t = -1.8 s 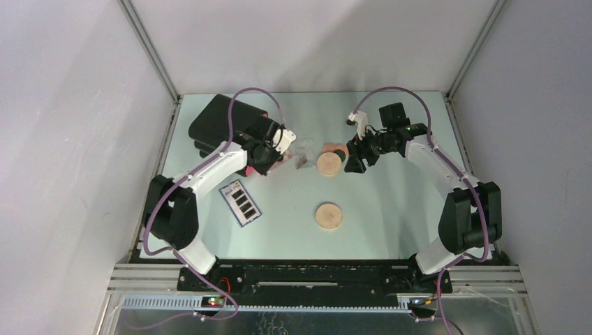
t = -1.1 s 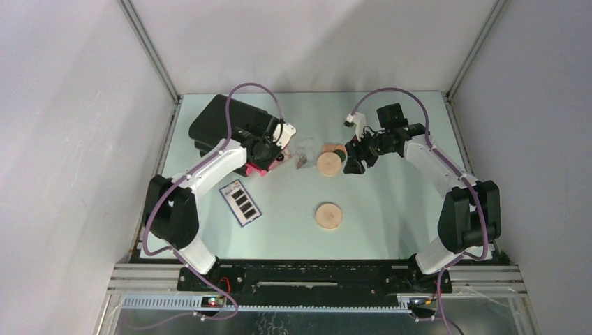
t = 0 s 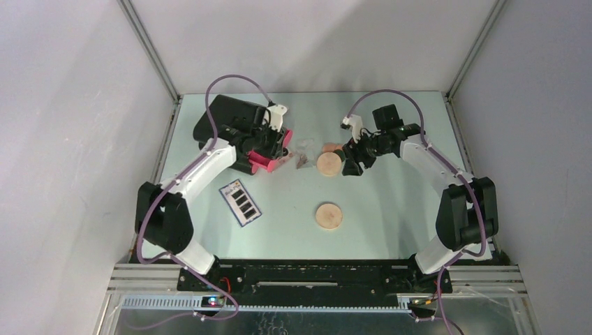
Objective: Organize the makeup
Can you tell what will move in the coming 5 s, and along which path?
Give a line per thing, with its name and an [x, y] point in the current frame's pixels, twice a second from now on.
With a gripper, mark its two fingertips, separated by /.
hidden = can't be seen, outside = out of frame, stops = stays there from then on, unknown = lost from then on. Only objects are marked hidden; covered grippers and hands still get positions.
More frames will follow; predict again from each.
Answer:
robot's left gripper: [274, 150]/[282, 154] [255, 139]/[275, 153] [226, 139]/[251, 152] [230, 135]/[254, 148] [227, 130]/[251, 142] [227, 129]/[250, 143] [225, 130]/[247, 146] [222, 131]/[243, 147] [222, 131]/[243, 148] [221, 133]/[242, 150] [225, 141]/[245, 160]
robot's right gripper: [343, 173]/[350, 163] [316, 150]/[325, 137] [285, 162]/[297, 148] [278, 158]/[289, 145] [279, 157]/[284, 151] [281, 156]/[284, 152] [279, 158]/[282, 155] [278, 165]/[282, 161] [279, 168]/[282, 165] [279, 170]/[284, 165] [284, 167]/[292, 157]

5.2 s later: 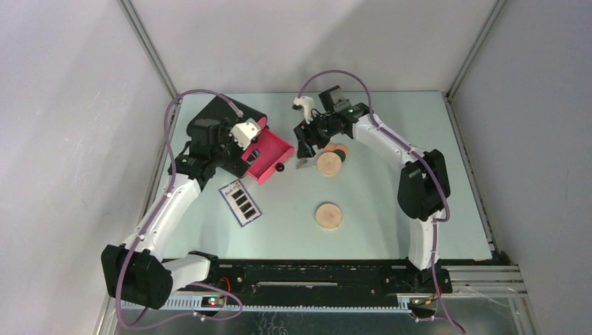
round beige powder puff: [329, 164] [329, 164] [328, 165] [321, 155] [309, 144] [298, 145] [295, 145] [276, 150] [263, 151] [268, 155] [269, 150]
robot's left gripper: [233, 141]/[252, 161] [244, 147]/[261, 168] [246, 148]/[262, 169] [242, 146]/[260, 167] [256, 140]/[273, 159] [282, 134]/[296, 147] [290, 147]/[290, 147] [258, 142]/[258, 142] [254, 154]/[254, 154] [262, 159]/[262, 159] [265, 151]/[265, 151]
robot's right gripper: [299, 156]/[309, 145] [328, 150]/[341, 140] [331, 160]/[339, 154] [333, 156]/[333, 156] [320, 137]/[320, 137] [309, 138]/[309, 138] [308, 140]/[310, 138] [312, 144]/[317, 139] [332, 155]/[338, 148] [342, 160]/[348, 153] [342, 165]/[347, 159]

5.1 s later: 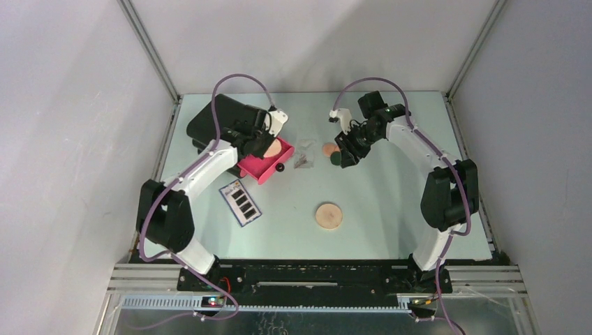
round beige powder puff: [269, 148] [265, 132] [278, 150] [275, 148] [267, 143] [264, 147] [267, 158] [270, 157] [274, 152] [279, 139] [281, 151]
robot's left gripper: [263, 148]/[263, 148] [258, 136]/[258, 136] [273, 153]/[273, 153] [265, 147]/[265, 147] [257, 140]/[257, 140] [254, 154]/[254, 154] [261, 166]/[261, 166] [265, 169]/[265, 169] [272, 157]/[272, 157] [276, 138]/[276, 138] [268, 147]/[268, 147]

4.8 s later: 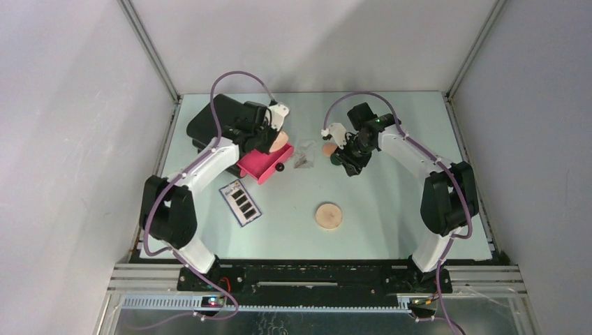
round beige powder puff: [277, 142] [291, 170] [305, 199] [302, 204] [300, 208] stops
robot's left gripper: [271, 144]/[271, 144] [270, 137]/[270, 137] [300, 197]/[300, 197] [294, 199]/[297, 212] [271, 153]/[282, 172] [271, 143]/[275, 159] [274, 142]/[264, 159] [279, 150]/[264, 165] [283, 154]/[273, 165] [283, 154]/[283, 154] [280, 133]/[278, 138]
robot's right gripper: [349, 175]/[353, 167] [347, 169]/[352, 161] [353, 169]/[359, 162] [357, 168]/[364, 160] [372, 170]/[379, 163] [368, 173]/[375, 166] stops

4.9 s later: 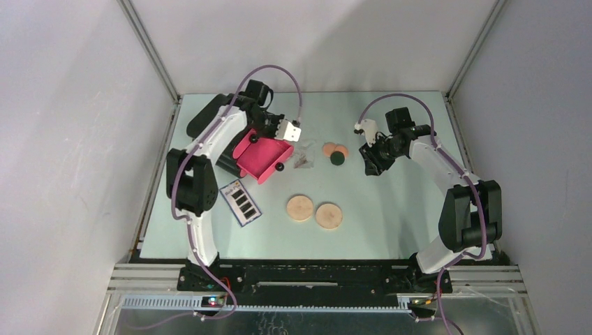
pink drawer with black knob: [265, 159] [265, 159] [265, 159] [265, 159] [263, 160] [261, 161] [253, 164] [245, 168] stops
robot's left gripper: [280, 134]/[279, 138] [272, 122]/[275, 140] [247, 116]/[254, 138] [241, 121]/[248, 143] [244, 122]/[247, 142] [245, 122]/[245, 141] [240, 128]/[238, 147] [229, 135]/[229, 156] [234, 160]/[237, 181] [239, 168]/[243, 186] [242, 179]/[244, 184]

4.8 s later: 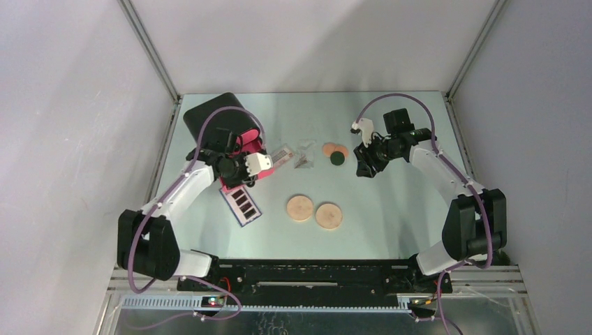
black makeup organizer box: [221, 132] [225, 134] [233, 135] stops
pink drawer with black knob: [246, 168] [250, 170] [258, 170] [258, 166] stops
small clear plastic packet: [303, 154] [303, 154] [303, 154] [303, 154] [303, 154] [303, 154] [304, 154] [309, 156] [299, 142] [271, 155] [261, 163]
robot's left gripper: [238, 173]/[241, 184] [253, 188]/[253, 189] [260, 188]/[260, 190] [253, 173]/[257, 180] [245, 157]/[258, 178] [230, 145]/[249, 165] [226, 141]/[246, 160] [218, 138]/[240, 155] [205, 125]/[231, 138] [186, 122]/[217, 130] [186, 121]/[216, 129]
robot's right gripper: [357, 174]/[363, 166] [357, 175]/[364, 167] [358, 175]/[364, 167] [352, 176]/[358, 167] [329, 159]/[336, 150] [301, 157]/[313, 146] [305, 164]/[313, 157] [315, 160]/[315, 160] [303, 145]/[303, 145] [274, 160]/[274, 160] [265, 168]/[265, 168]

